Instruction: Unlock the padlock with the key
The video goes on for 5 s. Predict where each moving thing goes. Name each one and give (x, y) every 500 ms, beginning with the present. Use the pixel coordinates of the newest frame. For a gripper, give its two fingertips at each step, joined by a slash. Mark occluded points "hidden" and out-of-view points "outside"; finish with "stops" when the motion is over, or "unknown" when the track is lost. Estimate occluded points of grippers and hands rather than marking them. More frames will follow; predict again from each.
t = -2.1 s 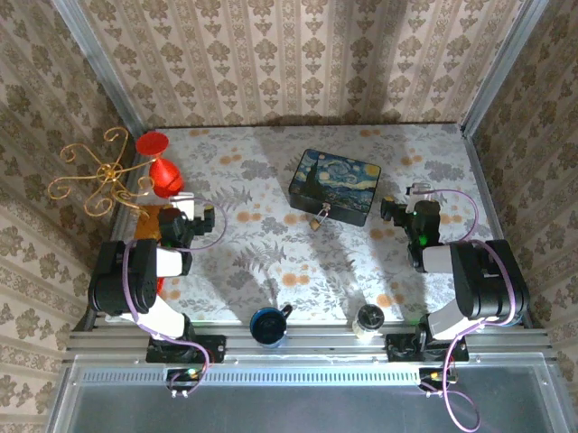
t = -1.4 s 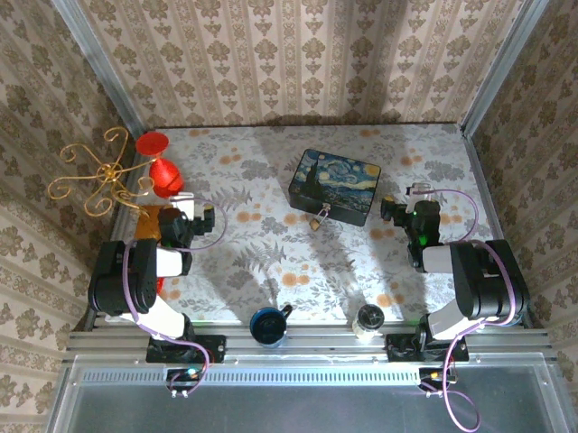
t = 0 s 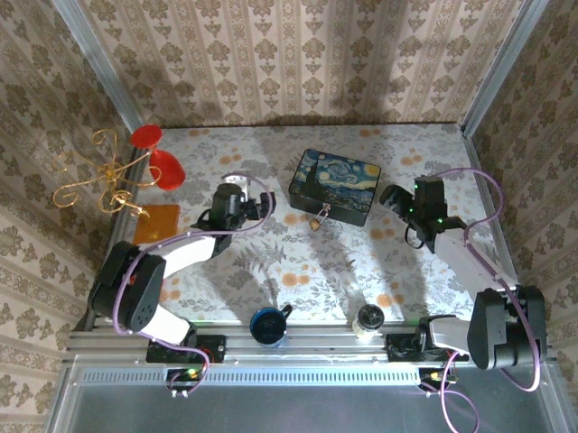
Starry Night tin box: (335, 187) (335, 187) (331, 185) (315, 181) (305, 178) stops
robot's left gripper: (239, 194)/(269, 194) (268, 187)/(295, 186) (284, 184)/(304, 184) (276, 189)/(294, 188) (265, 191)/(285, 188) (253, 184)/(283, 180) (247, 191)/(277, 188) stops
robot's right gripper: (388, 195)/(411, 210) (361, 191)/(380, 203) (356, 181)/(372, 191) (337, 170)/(352, 176) (321, 159)/(339, 165) (352, 185)/(376, 189) (357, 254)/(375, 251) (344, 275)/(355, 270) (344, 268)/(353, 264) (347, 264)/(347, 264) (337, 245)/(338, 245)

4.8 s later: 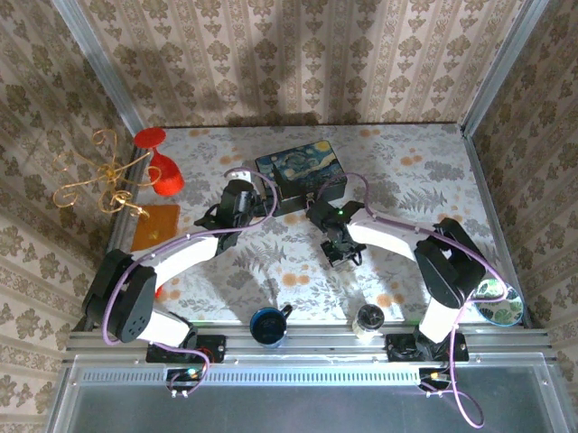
small silver key: hidden hidden (324, 207) (319, 194) (319, 194) (319, 194) (316, 192) (308, 186) hidden hidden hidden
robot's left gripper: (243, 194)/(273, 190) (248, 187)/(278, 187) (271, 178)/(291, 178) (301, 189)/(311, 192) (310, 188)/(318, 190) (317, 186)/(320, 187) (319, 183)/(319, 183) (305, 174)/(305, 174) (295, 169)/(296, 169) (290, 179)/(291, 179) (290, 179)/(291, 179)
robot's right gripper: (343, 257)/(343, 256) (333, 235)/(334, 235) (327, 214)/(327, 214) (321, 201)/(321, 200) (322, 200)/(323, 200) (322, 200)/(323, 200) (322, 199)/(323, 199) (330, 195)/(343, 191) (313, 202)/(325, 195) (294, 196)/(306, 187) (288, 191)/(298, 183)

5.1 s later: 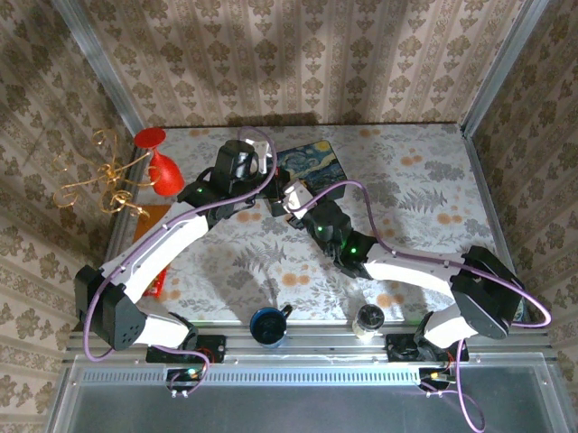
small silver key: hidden hidden hidden (332, 175) (325, 180) (318, 184) (313, 186) (312, 184) (313, 181) stops
robot's left gripper: (290, 179)/(291, 179) (290, 178)/(290, 178) (276, 172)/(289, 171) (282, 160)/(293, 161) (300, 169)/(307, 172) (313, 174)/(316, 176) (318, 175)/(318, 176) (317, 171)/(317, 171) stops
robot's right gripper: (289, 190)/(297, 184) (294, 187)/(294, 187) (304, 184)/(304, 184) (332, 179)/(332, 179) (319, 185)/(319, 185) (318, 186)/(318, 186) (316, 188)/(316, 187) (315, 187)/(318, 182) (316, 183)/(318, 180) stops

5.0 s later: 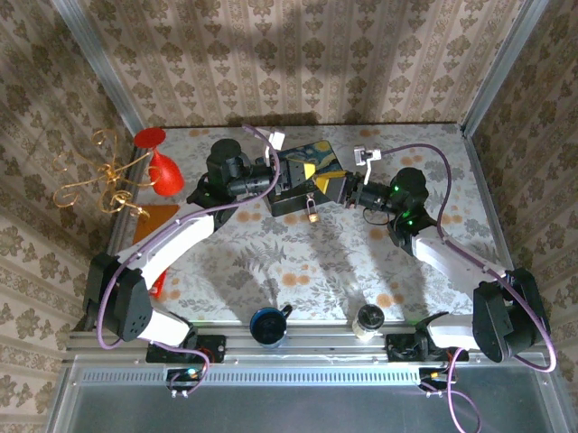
small silver key: (312, 177) (312, 177) (312, 178) (311, 178) (311, 179) (312, 178) (311, 178) (311, 177) (317, 179) (342, 201) (351, 213)
robot's left gripper: (314, 168)/(314, 168) (314, 168)/(314, 168) (314, 169)/(314, 169) (313, 170)/(313, 170) (312, 170)/(313, 170) (312, 170)/(312, 170) (312, 169)/(313, 169) (312, 168)/(312, 168) (283, 167)/(302, 168) (285, 198)/(309, 197) (299, 214)/(322, 213)
robot's right gripper: (317, 180)/(319, 178) (315, 179)/(317, 178) (314, 181)/(316, 178) (313, 180)/(315, 179) (315, 181)/(316, 179) (316, 180)/(317, 179) (314, 180)/(315, 179) (313, 180)/(314, 180) (322, 185)/(323, 185) (347, 206)/(348, 206) (356, 219)/(356, 219)

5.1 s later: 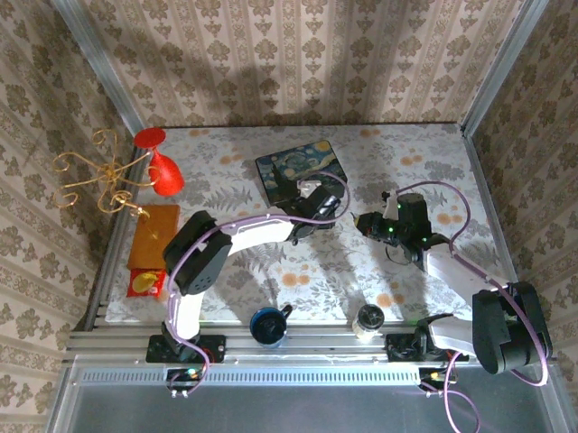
small silver key: (352, 215) (353, 218) (352, 217) (350, 216) (350, 218) (347, 224) (340, 226) (338, 222) stops
robot's left gripper: (304, 213)/(326, 213) (304, 216)/(323, 216) (303, 216)/(320, 215) (303, 212)/(317, 211) (305, 212)/(317, 211) (309, 212)/(318, 211) (320, 210)/(328, 208) (328, 209)/(335, 206) stops
robot's right gripper: (357, 221)/(357, 221) (358, 224)/(358, 225) (356, 223)/(356, 223) (354, 222)/(354, 222) (354, 223)/(354, 223) (351, 228)/(352, 228) (344, 230)/(344, 230) (340, 226)/(340, 226) stops

